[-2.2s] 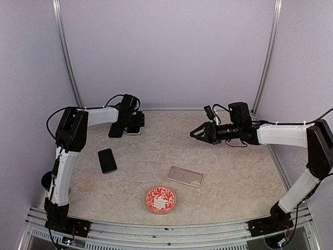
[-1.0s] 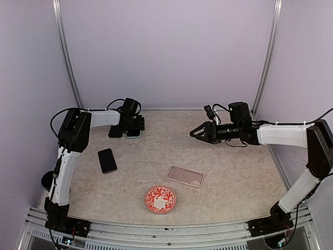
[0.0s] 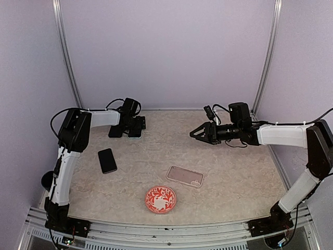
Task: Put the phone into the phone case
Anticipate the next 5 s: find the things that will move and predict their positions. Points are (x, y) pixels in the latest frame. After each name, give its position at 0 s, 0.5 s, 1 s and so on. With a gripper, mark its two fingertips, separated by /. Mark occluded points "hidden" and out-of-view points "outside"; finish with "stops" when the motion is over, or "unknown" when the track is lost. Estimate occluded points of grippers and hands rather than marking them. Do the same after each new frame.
black phone: (107, 160) (107, 160) (107, 160) (107, 160) (107, 160) (107, 161) (111, 160) (120, 156) stops
robot's left gripper: (128, 127)/(143, 125) (127, 117)/(143, 115) (121, 118)/(138, 115) (106, 139)/(124, 135) (100, 155)/(118, 149) (98, 167)/(117, 161) (102, 168)/(120, 161) (117, 163)/(135, 157) (101, 148)/(118, 139) (97, 151)/(113, 143) (105, 148)/(120, 141)
robot's right gripper: (191, 134)/(196, 137) (191, 134)/(196, 137) (191, 140)/(197, 142) (189, 142)/(196, 144) (183, 144)/(190, 144) (175, 142)/(182, 140) (164, 141)/(171, 137) (161, 145)/(168, 140) (156, 154)/(164, 145) (149, 160)/(157, 146) (150, 160)/(158, 145)

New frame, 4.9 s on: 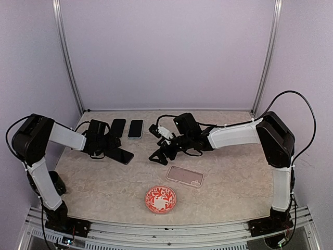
black phone: (119, 155) (128, 157) (133, 159) (134, 159) (134, 159) (134, 159) (134, 159) (134, 159) (136, 160) (139, 160) (140, 158)
robot's left gripper: (104, 148)/(120, 141) (114, 151)/(130, 145) (119, 155)/(135, 149) (118, 155)/(134, 149) (110, 147)/(126, 140) (105, 145)/(121, 137) (104, 145)/(121, 137) (103, 145)/(120, 137) (103, 149)/(119, 141) (105, 149)/(120, 140) (108, 151)/(122, 143)
robot's right gripper: (150, 159)/(158, 145) (153, 163)/(160, 147) (162, 169)/(170, 153) (158, 163)/(166, 147) (150, 166)/(157, 151) (145, 170)/(152, 155) (142, 168)/(148, 155) (142, 168)/(146, 157) (145, 169)/(150, 158) (146, 168)/(151, 155) (145, 162)/(150, 149)

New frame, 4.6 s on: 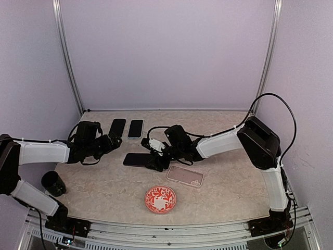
black phone: (139, 160) (140, 157) (140, 160) (140, 162) (140, 163) (140, 165) (139, 163) (138, 163) (141, 165) (144, 166) (143, 157)
robot's left gripper: (106, 149)/(121, 140) (108, 151)/(123, 143) (109, 152)/(123, 143) (109, 152)/(123, 144) (108, 152)/(122, 144) (108, 152)/(122, 143) (107, 153)/(122, 144) (107, 153)/(121, 144) (107, 154)/(121, 145) (108, 154)/(122, 145) (120, 157)/(132, 149)
robot's right gripper: (146, 166)/(151, 154) (145, 162)/(150, 149) (146, 165)/(151, 153) (151, 172)/(155, 160) (150, 173)/(155, 161) (148, 173)/(152, 158) (143, 171)/(148, 157) (143, 172)/(146, 159) (143, 171)/(146, 160) (150, 174)/(153, 162) (148, 166)/(152, 153)

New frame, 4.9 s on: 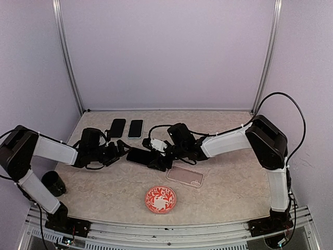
black phone: (143, 157) (142, 157) (142, 155) (144, 163) (147, 172) (143, 168) (138, 165) (137, 165) stops
robot's left gripper: (119, 157)/(131, 149) (132, 154)/(142, 148) (138, 153)/(143, 149) (143, 154)/(144, 153) (143, 154)/(143, 154) (138, 150)/(139, 150) (130, 150)/(131, 149) (126, 149)/(127, 148) stops
robot's right gripper: (148, 166)/(152, 153) (148, 167)/(151, 153) (149, 166)/(152, 151) (149, 161)/(151, 151) (149, 162)/(151, 151) (147, 165)/(150, 149) (142, 168)/(150, 152) (138, 171)/(146, 156) (135, 173)/(144, 159) (135, 174)/(143, 159) (134, 175)/(141, 162)

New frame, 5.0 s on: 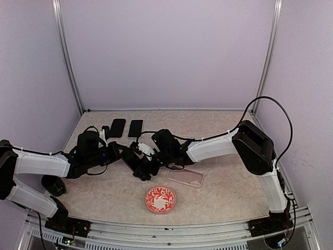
black phone: (135, 164) (137, 162) (142, 159) (145, 159) (146, 159) (148, 158) (149, 157) (151, 156) (154, 158) (158, 160) (163, 161)
robot's left gripper: (126, 149)/(126, 148) (124, 150)/(129, 147) (127, 148)/(135, 144) (140, 150)/(145, 147) (144, 153)/(148, 152) (147, 155)/(150, 155) (148, 156)/(148, 156) (147, 156)/(148, 156) (150, 158)/(151, 158) (157, 161)/(158, 161) (161, 160)/(161, 160)
robot's right gripper: (134, 175)/(142, 162) (135, 174)/(141, 163) (142, 170)/(146, 156) (149, 170)/(152, 153) (152, 169)/(155, 152) (153, 168)/(156, 151) (153, 169)/(157, 148) (163, 156)/(172, 135) (180, 158)/(195, 148) (189, 171)/(204, 168) (192, 177)/(207, 175)

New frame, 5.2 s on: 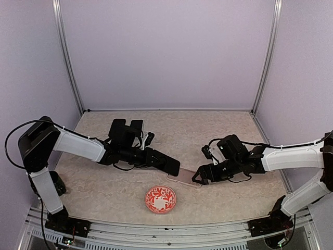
black phone: (164, 162) (168, 162) (167, 159) (160, 150) (149, 145) (146, 146) (156, 149) (160, 150) (160, 151) (162, 152) (162, 153)
pink phone case: (185, 177) (185, 177) (184, 176) (175, 168) (167, 160) (164, 158) (164, 158) (164, 158) (164, 158) (164, 158) (163, 161)
robot's left gripper: (162, 162)/(162, 162) (164, 162)/(165, 162) (164, 159)/(165, 159) (159, 152)/(160, 151) (145, 144)/(146, 143) (145, 147)/(146, 147) (154, 149)/(154, 148) (157, 150)/(158, 150) (156, 150)/(157, 150) (159, 152)/(159, 151) (158, 153)/(159, 153)
robot's right gripper: (193, 179)/(207, 177) (191, 182)/(205, 180) (188, 186)/(202, 184) (177, 180)/(190, 179) (168, 164)/(181, 164) (171, 156)/(184, 157) (171, 157)/(184, 157) (172, 158)/(185, 158) (173, 160)/(185, 161) (171, 159)/(183, 159) (167, 157)/(180, 157)

